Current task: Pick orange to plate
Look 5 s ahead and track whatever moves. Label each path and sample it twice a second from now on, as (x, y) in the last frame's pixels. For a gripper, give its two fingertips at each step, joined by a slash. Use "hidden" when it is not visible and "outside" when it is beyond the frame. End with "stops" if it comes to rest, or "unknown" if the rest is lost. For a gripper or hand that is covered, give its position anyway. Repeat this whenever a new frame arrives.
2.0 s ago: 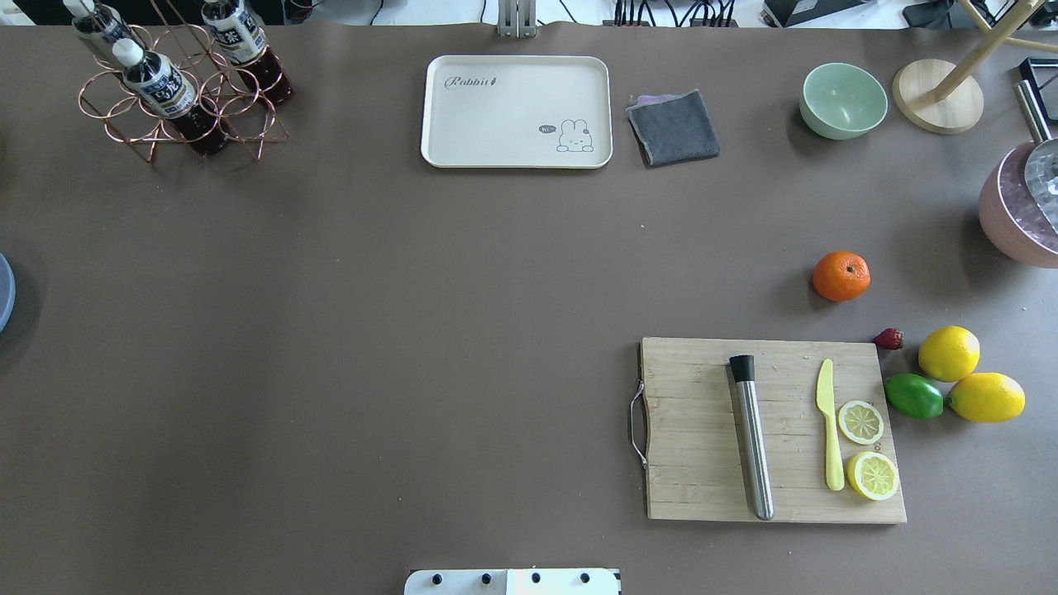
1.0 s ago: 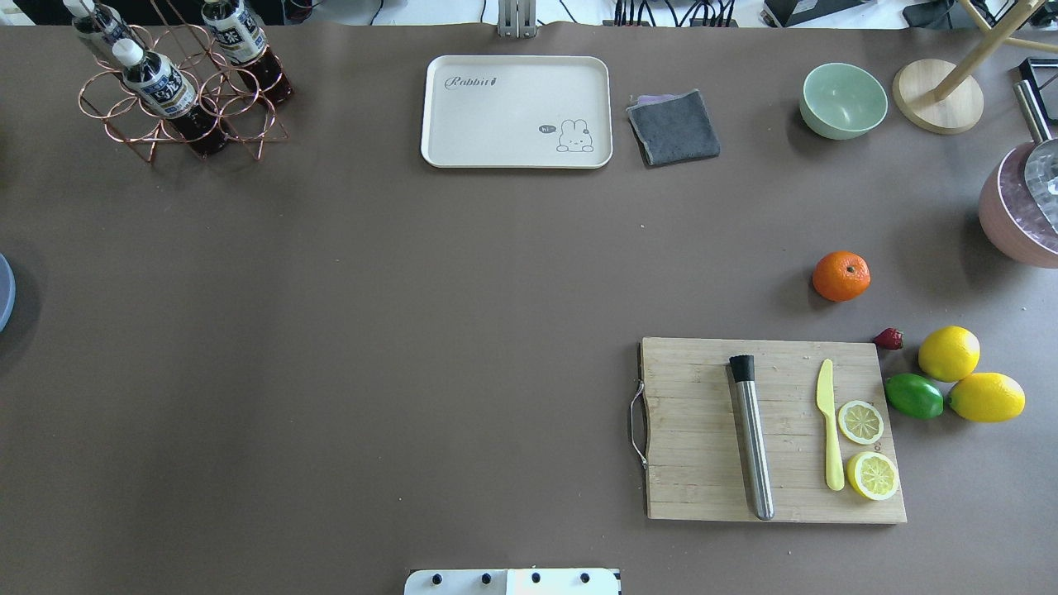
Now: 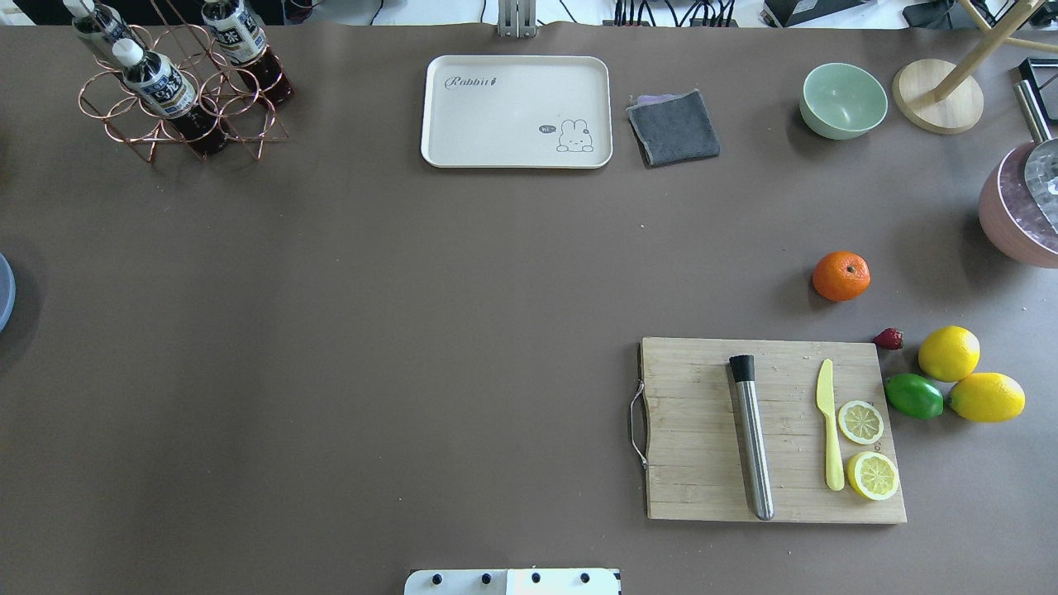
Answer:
blue plate: (0, 296) (0, 296) (0, 296) (0, 296) (0, 296) (0, 296) (0, 286) (98, 227) (271, 221) (472, 275) (503, 288)
left gripper: outside outside outside outside outside outside outside (35, 217)/(31, 225) (192, 231)/(188, 238) (397, 292)/(393, 297) (431, 302)/(428, 307)
right gripper: outside outside outside outside outside outside outside (1020, 250)/(1023, 259) (927, 215)/(931, 225) (813, 229)/(813, 246) (810, 248)/(812, 264)

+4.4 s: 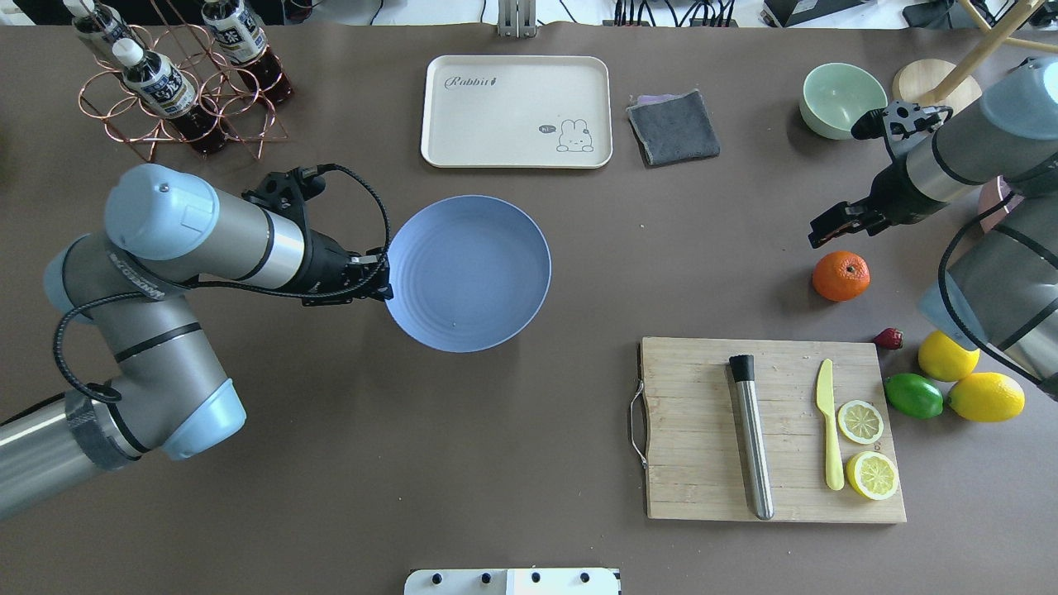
blue plate: (468, 273) (498, 286) (511, 306) (519, 324) stops
orange: (841, 276) (841, 276) (840, 276) (838, 276) (749, 258) (571, 304) (529, 324) (522, 330) stops
left gripper: (392, 291)/(388, 296) (426, 301)/(423, 306) (445, 310)/(441, 315) (458, 317)/(453, 322) (410, 238)/(412, 256) (261, 185)/(269, 209) (234, 171)/(243, 197) (232, 169)/(242, 196) (171, 159)/(181, 184) (109, 150)/(119, 172) outside
right gripper: (813, 226)/(813, 243) (810, 245)/(812, 262) (812, 255)/(815, 271) (813, 261)/(818, 278) (726, 235)/(727, 256) (536, 275)/(544, 300) (488, 297)/(500, 321) (473, 311)/(485, 331) (566, 255)/(575, 276) (775, 188)/(777, 212) outside

